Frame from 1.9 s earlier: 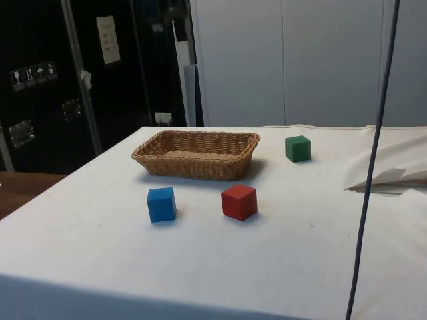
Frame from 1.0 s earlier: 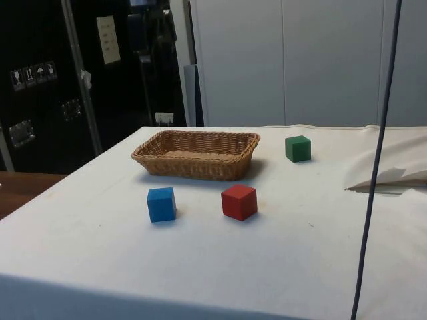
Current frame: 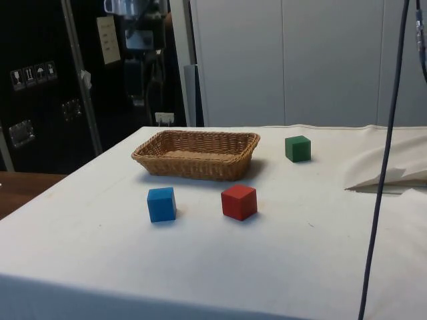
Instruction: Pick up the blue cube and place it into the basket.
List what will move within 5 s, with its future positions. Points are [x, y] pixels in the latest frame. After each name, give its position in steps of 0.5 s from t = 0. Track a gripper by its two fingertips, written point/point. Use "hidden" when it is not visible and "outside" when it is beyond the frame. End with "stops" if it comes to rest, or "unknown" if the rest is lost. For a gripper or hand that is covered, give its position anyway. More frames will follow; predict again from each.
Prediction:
blue cube: [161, 205] [161, 205] [161, 205] [161, 205] [161, 205] [161, 205] [161, 205] [161, 206] [157, 193] [152, 167] [153, 153]
robot gripper: [139, 104]/[155, 102] [143, 133]/[156, 124] [148, 161]/[156, 146] [152, 185]/[158, 167] [155, 196]/[160, 177] [156, 209]/[161, 189] [158, 217]/[161, 197] [159, 218]/[161, 202] [154, 205]/[157, 190] [149, 179]/[153, 165] [149, 164]/[154, 152]

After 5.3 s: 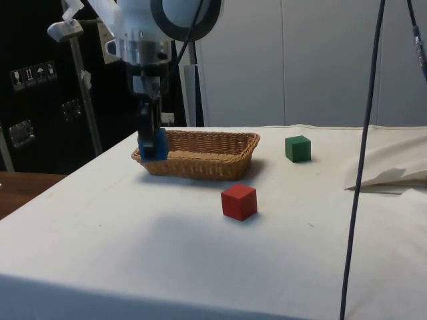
blue cube: [153, 145] [159, 135] [168, 129] [177, 125] [185, 125] [192, 127] [195, 135] [197, 142] [199, 147] stops
robot gripper: [149, 155]/[154, 143] [156, 145]/[161, 134] [165, 138]/[170, 128] [174, 133]/[178, 124] [181, 133]/[186, 124] [189, 135]/[193, 127] [191, 143]/[195, 134] [194, 150]/[197, 141] [195, 155]/[199, 145] [192, 153]/[198, 140] [188, 141]/[195, 128]

